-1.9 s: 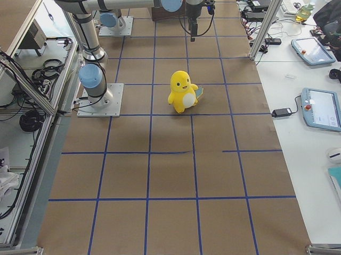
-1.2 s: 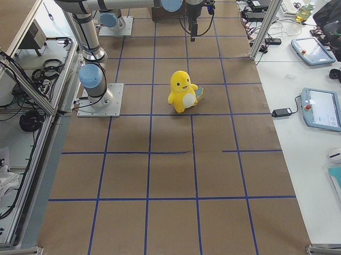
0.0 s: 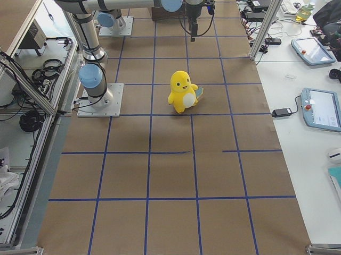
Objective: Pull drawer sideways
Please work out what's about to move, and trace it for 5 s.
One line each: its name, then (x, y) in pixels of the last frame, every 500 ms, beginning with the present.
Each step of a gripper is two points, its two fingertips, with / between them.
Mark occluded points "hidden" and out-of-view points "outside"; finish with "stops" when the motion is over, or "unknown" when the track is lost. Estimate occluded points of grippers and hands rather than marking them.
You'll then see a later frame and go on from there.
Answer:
robot's left gripper: (179, 2)/(181, 12) outside/(176, 12) outside/(175, 8) outside/(175, 7) outside/(176, 6) outside/(177, 4) stops

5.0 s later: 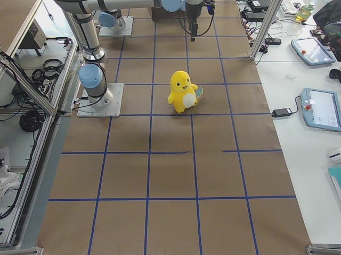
robot's left gripper: outside/(176, 2) outside/(176, 2) outside/(176, 2) outside/(176, 1) outside/(176, 1) outside/(177, 2) (180, 2)/(179, 5) (181, 4)/(181, 8) stops

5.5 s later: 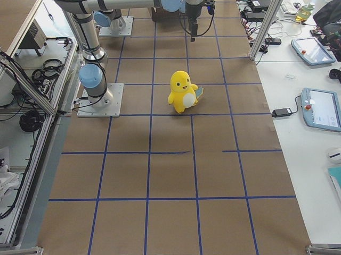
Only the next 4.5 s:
robot's left gripper: (181, 5)/(181, 8) (181, 5)/(180, 8) (181, 5)/(180, 8) (181, 4)/(180, 9) (182, 1)/(179, 12) (184, 0)/(181, 12) outside/(184, 7) outside outside outside

